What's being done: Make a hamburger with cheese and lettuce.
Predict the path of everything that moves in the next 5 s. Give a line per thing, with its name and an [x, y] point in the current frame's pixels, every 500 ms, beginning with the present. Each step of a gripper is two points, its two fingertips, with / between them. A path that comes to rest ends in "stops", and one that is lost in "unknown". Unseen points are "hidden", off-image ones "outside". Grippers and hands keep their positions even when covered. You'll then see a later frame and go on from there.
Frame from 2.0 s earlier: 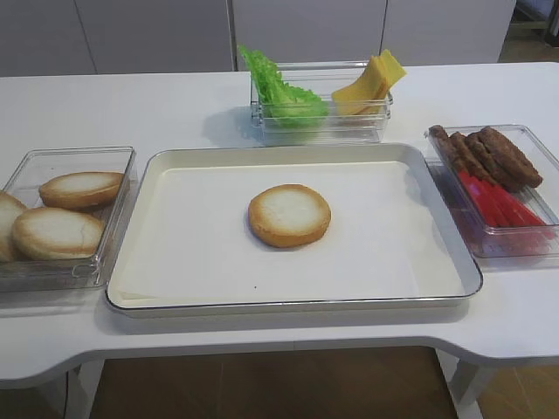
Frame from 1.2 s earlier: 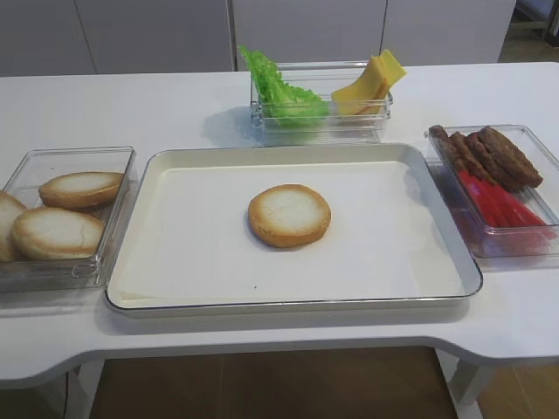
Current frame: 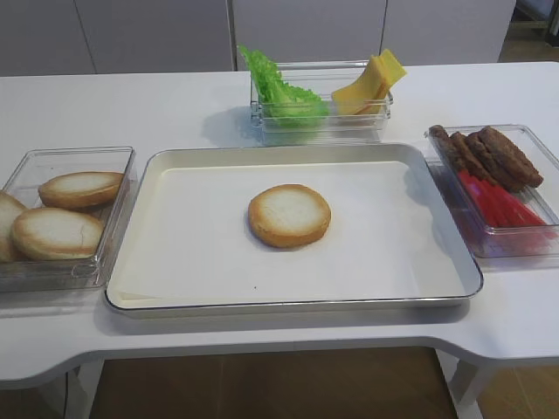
robot's right gripper: outside outside outside outside [212, 39]/[258, 21] [212, 57]/[253, 31] [210, 67]/[250, 41] [215, 67]/[247, 44] [220, 72]/[247, 50] [230, 68]/[250, 50] [237, 65]/[253, 51]

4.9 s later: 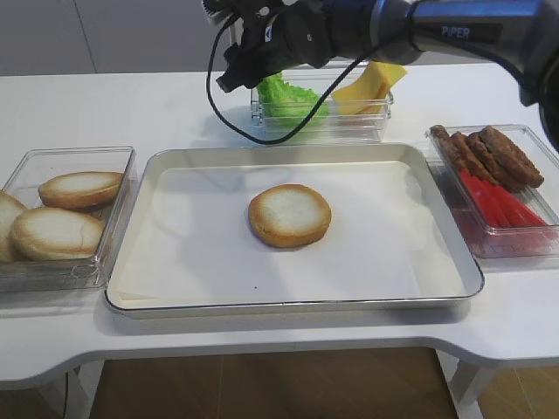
green lettuce leaf: [270, 85] [270, 85] [270, 85] [269, 83] [265, 77] [252, 60] [250, 40] [277, 6] [313, 17] [350, 34] [368, 70]
robot's right gripper: [236, 66]/[254, 50] [241, 68]/[249, 61] [245, 64]/[246, 64] [244, 61]/[244, 61] [243, 54]/[243, 54] [241, 31]/[241, 31] outside outside outside outside [354, 20]/[355, 20]

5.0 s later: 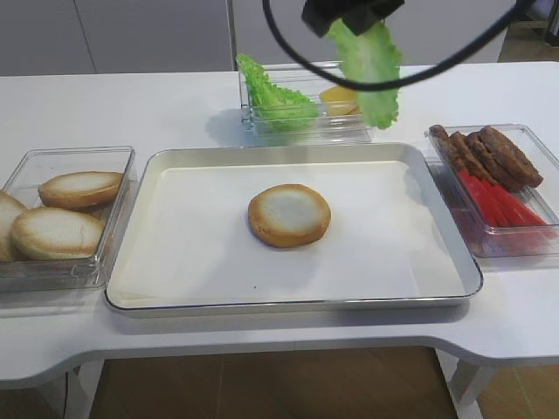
green lettuce leaf: [368, 70] [338, 133] [329, 176] [324, 183] [319, 187] [315, 197] [308, 199] [300, 199] [298, 204] stops
robot's right gripper: [354, 20]/[355, 20] [312, 96]/[312, 95] [310, 140]/[310, 140] [307, 144]/[307, 143] [296, 147]/[297, 147] [285, 171]/[286, 170] [269, 176]/[269, 176] [259, 175]/[260, 175] [260, 199]/[260, 198] [255, 207]/[258, 205] [255, 208]/[258, 205]

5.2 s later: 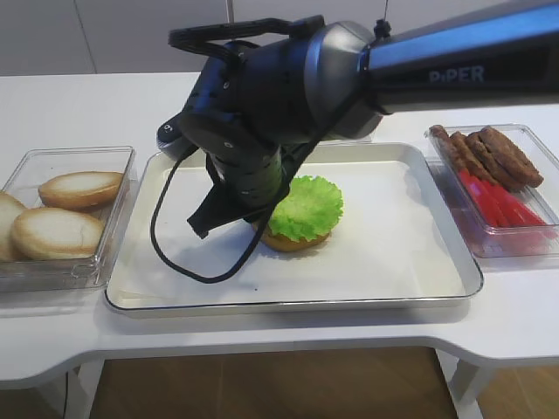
green lettuce leaf: [297, 206] [286, 210] [292, 209] stops
toasted bun half: [291, 221] [280, 225] [289, 223] stops
robot's right gripper: [254, 208]/[259, 205] [243, 217]/[272, 193] [254, 214]/[284, 189] [245, 202]/[286, 171] [237, 186]/[283, 156] [250, 193]/[296, 165] [354, 127]/[404, 109] [517, 111]/outside outside outside outside

